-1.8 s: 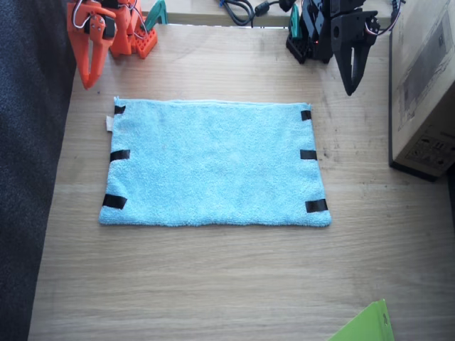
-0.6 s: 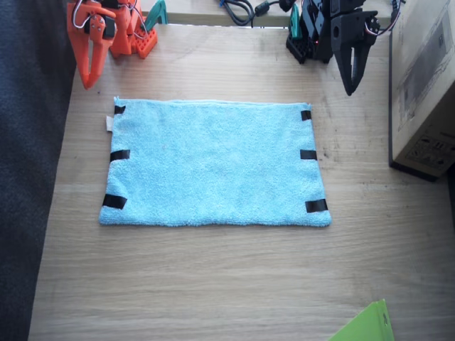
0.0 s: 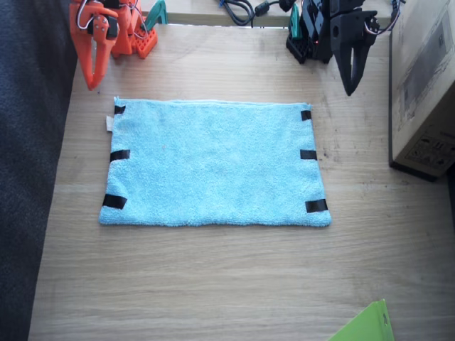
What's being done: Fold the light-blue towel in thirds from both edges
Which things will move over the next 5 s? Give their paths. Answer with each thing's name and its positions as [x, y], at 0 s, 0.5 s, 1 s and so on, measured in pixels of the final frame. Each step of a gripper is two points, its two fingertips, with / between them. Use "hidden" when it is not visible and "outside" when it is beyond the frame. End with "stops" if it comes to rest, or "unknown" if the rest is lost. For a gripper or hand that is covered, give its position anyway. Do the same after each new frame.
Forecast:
left gripper: [90, 90]/[93, 88] [97, 114]/[101, 113] [103, 132]/[114, 130] [102, 132]/[128, 128] [98, 128]/[132, 121] [102, 130]/[135, 124] [106, 132]/[137, 124] [109, 133]/[140, 124] stops
right gripper: [348, 96]/[351, 94] [344, 124]/[347, 122] [336, 140]/[344, 139] [326, 135]/[344, 136] [315, 128]/[337, 131] [309, 126]/[330, 130] [307, 126]/[328, 129] [307, 127]/[327, 129] [306, 128]/[325, 130] [306, 129]/[325, 131] [305, 131]/[320, 133]

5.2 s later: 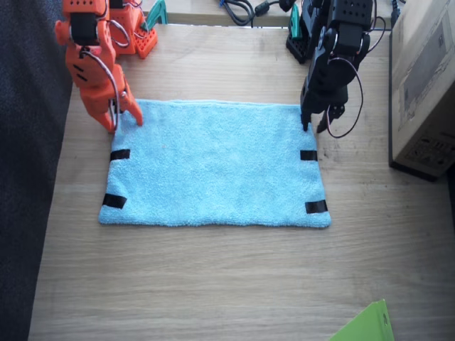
left gripper: [113, 133]/[140, 126] [119, 131]/[131, 128] [118, 131]/[130, 128] [118, 131]/[130, 128] [118, 131]/[129, 128] [118, 131]/[129, 128] [118, 131]/[129, 128] [119, 130]/[130, 127] [125, 124]/[135, 121] [136, 121]/[145, 117] [154, 122]/[162, 118]
right gripper: [305, 131]/[318, 133] [303, 128]/[306, 128] [304, 125]/[314, 126] [306, 122]/[321, 125] [307, 119]/[328, 124] [302, 125]/[322, 129] [298, 126]/[313, 129] [299, 125]/[304, 124] [301, 120]/[306, 119] [292, 115]/[297, 115] [282, 113]/[287, 112]

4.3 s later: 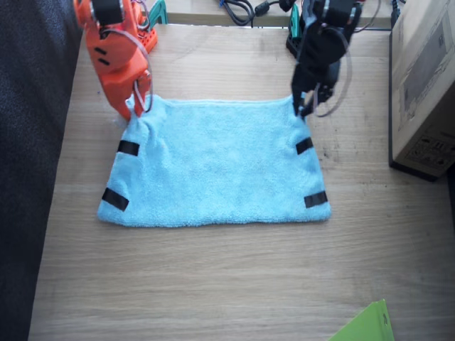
light-blue towel: [215, 163] [218, 164] [221, 164] [223, 164] [225, 163] [227, 162] [227, 161] [225, 160] stops
left gripper: [129, 121]/[139, 117] [146, 121]/[155, 118] [164, 122]/[171, 118] [182, 123]/[188, 119] [194, 123]/[200, 119] [206, 123]/[213, 119] [204, 122]/[213, 114] [193, 119]/[206, 106] [181, 116]/[198, 98] [159, 116]/[174, 102] [131, 118]/[137, 113]
right gripper: [296, 117]/[301, 116] [286, 114]/[291, 113] [276, 111]/[280, 111] [265, 109]/[269, 109] [259, 110]/[263, 111] [253, 112]/[257, 113] [248, 112]/[253, 116] [243, 110]/[251, 119] [239, 109]/[249, 122] [274, 110]/[282, 120] [335, 114]/[340, 116]

